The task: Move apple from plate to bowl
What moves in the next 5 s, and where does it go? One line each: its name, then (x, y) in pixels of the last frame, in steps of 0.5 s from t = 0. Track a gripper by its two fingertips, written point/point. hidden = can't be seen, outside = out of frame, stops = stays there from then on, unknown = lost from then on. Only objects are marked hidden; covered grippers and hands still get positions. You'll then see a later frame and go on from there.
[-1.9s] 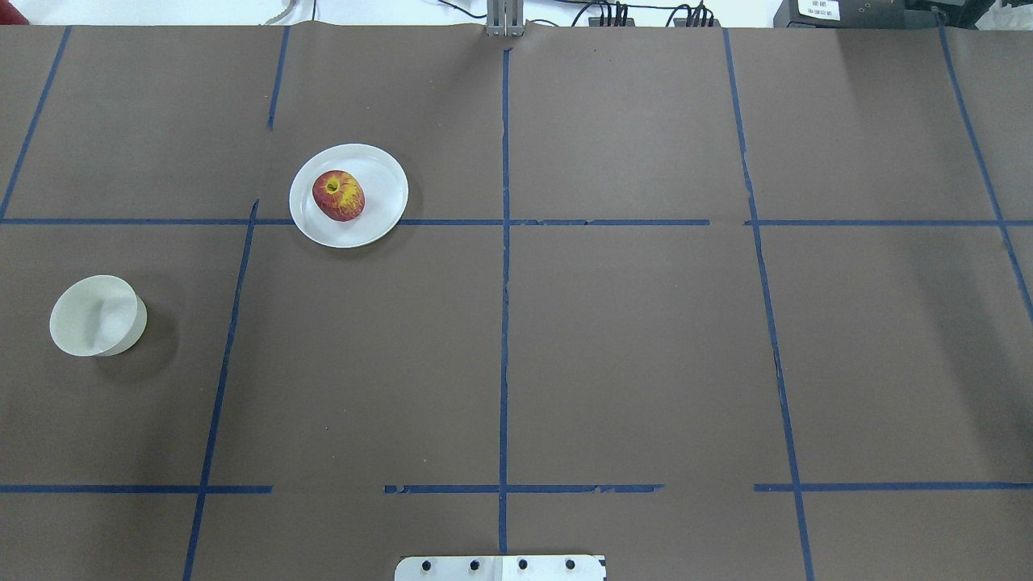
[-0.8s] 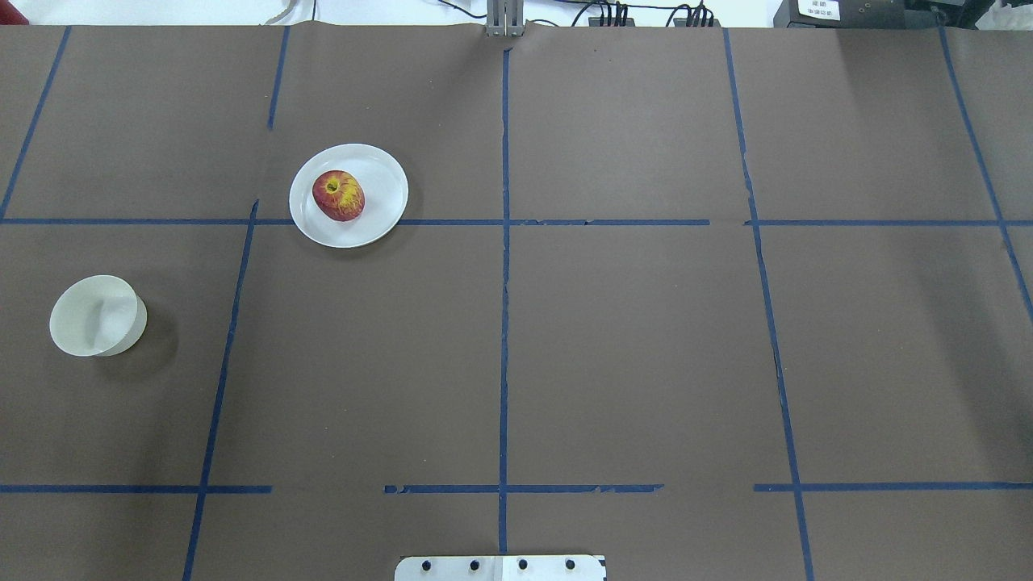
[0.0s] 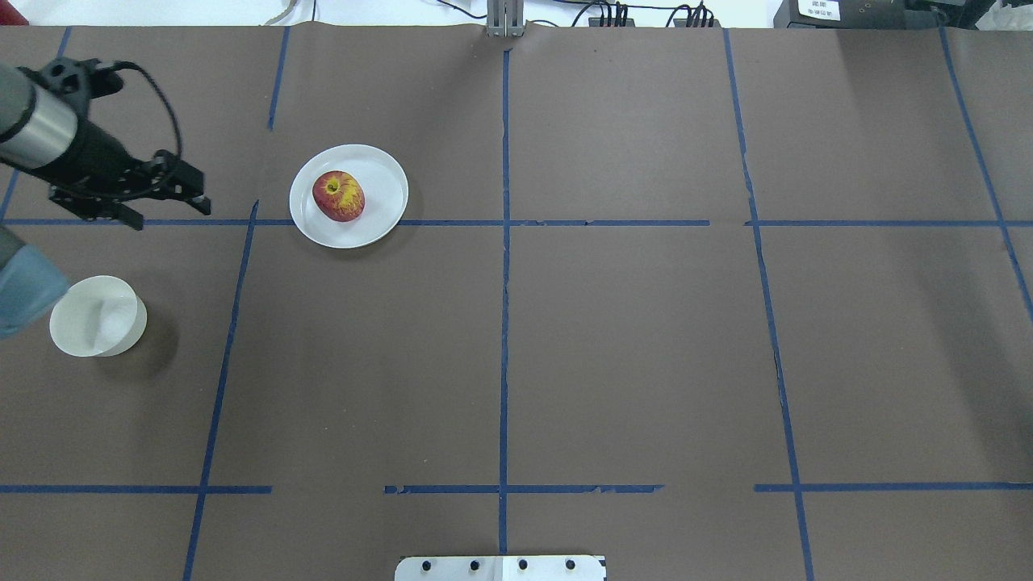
red-yellow apple: (339, 195) (339, 195) (339, 195) (339, 195) (339, 195) (329, 187) (252, 221) (138, 282) (56, 324) (70, 316) (78, 315)
robot's left gripper: (179, 211)/(242, 198) (265, 178)/(323, 160) (296, 189)/(351, 172) (306, 199)/(360, 183) (313, 204)/(365, 190) (321, 203)/(361, 192) (239, 197)/(285, 186) (93, 284)/(142, 280) (41, 323)/(88, 321) (54, 309)/(100, 307) (61, 312)/(108, 311)

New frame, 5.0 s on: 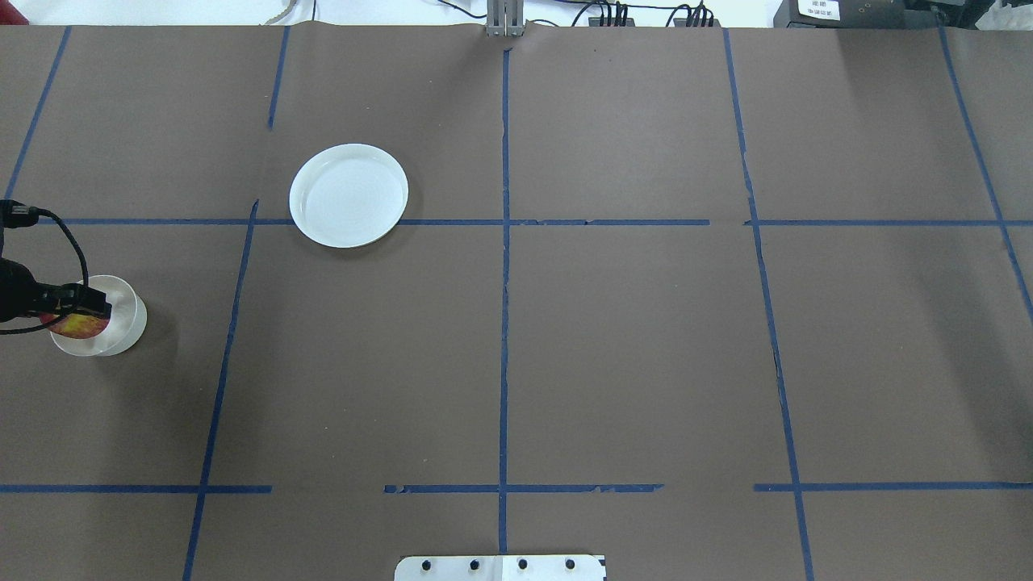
red-yellow apple: (77, 315) (86, 315) (100, 315) stops
robot's left gripper: (61, 312)/(107, 311) (64, 312)/(112, 311) (57, 311)/(117, 310) outside/(33, 271) outside outside outside outside outside outside outside

